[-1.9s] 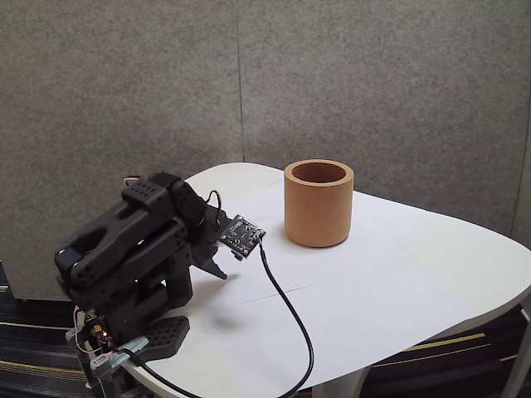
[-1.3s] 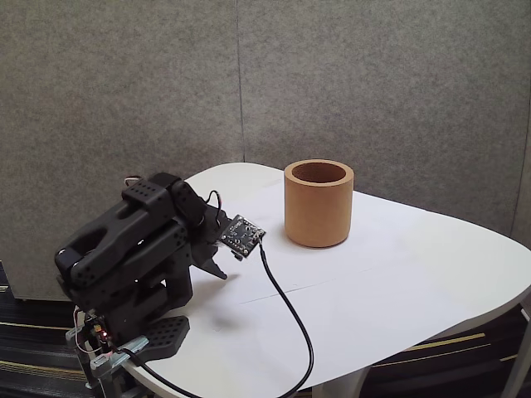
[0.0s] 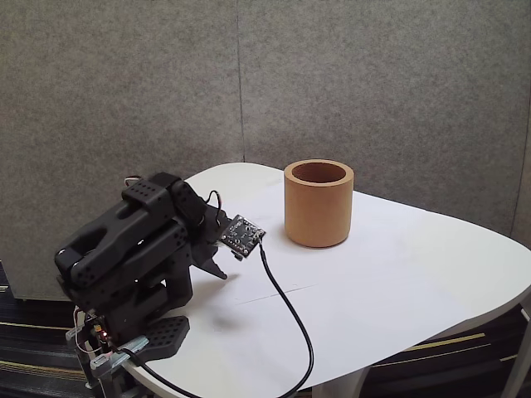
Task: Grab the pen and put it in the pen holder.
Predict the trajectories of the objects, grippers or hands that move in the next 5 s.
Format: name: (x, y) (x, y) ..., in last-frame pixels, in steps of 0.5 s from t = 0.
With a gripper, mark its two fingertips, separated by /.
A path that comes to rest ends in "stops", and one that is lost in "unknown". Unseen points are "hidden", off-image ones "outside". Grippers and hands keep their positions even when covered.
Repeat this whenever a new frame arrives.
gripper: (224, 283)/(228, 271) (224, 283)/(228, 271) (239, 220)/(241, 205) (245, 152)/(246, 138) (208, 158)/(211, 147) (202, 203)/(205, 195) (204, 229)/(207, 222) (203, 241)/(207, 227) (200, 249)/(205, 233) (200, 250)/(206, 235) (202, 255)/(208, 242)

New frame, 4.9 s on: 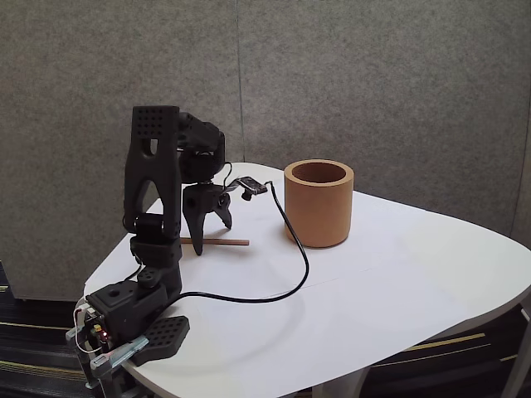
brown wooden pen: (207, 241) (205, 244) (205, 244) (221, 202) (241, 150) (281, 126) (321, 102) (337, 98) (325, 117) (324, 130) (325, 150)
gripper: (202, 255)/(208, 242) (202, 255)/(202, 255) (202, 254)/(202, 254) (216, 212)/(216, 212) (246, 157)/(246, 157) (301, 124)/(301, 123) (348, 86)/(348, 86) (331, 102)/(331, 102) (327, 96)/(327, 96) (324, 123)/(324, 123) (328, 150)/(328, 150)

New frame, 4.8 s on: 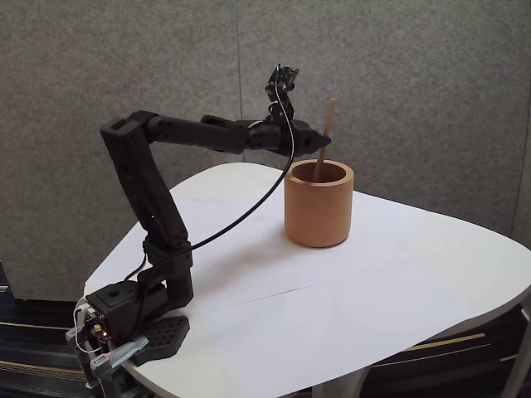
brown wooden pen: (324, 143) (327, 159) (329, 174) (329, 183) stops
gripper: (326, 138)/(326, 138) (330, 169)/(330, 169) (330, 168)/(330, 168) (331, 168)/(317, 162) (340, 128)/(325, 123) (318, 98)/(303, 92) (255, 180)/(252, 163) (228, 270)/(232, 252) (224, 282)/(230, 265) stops

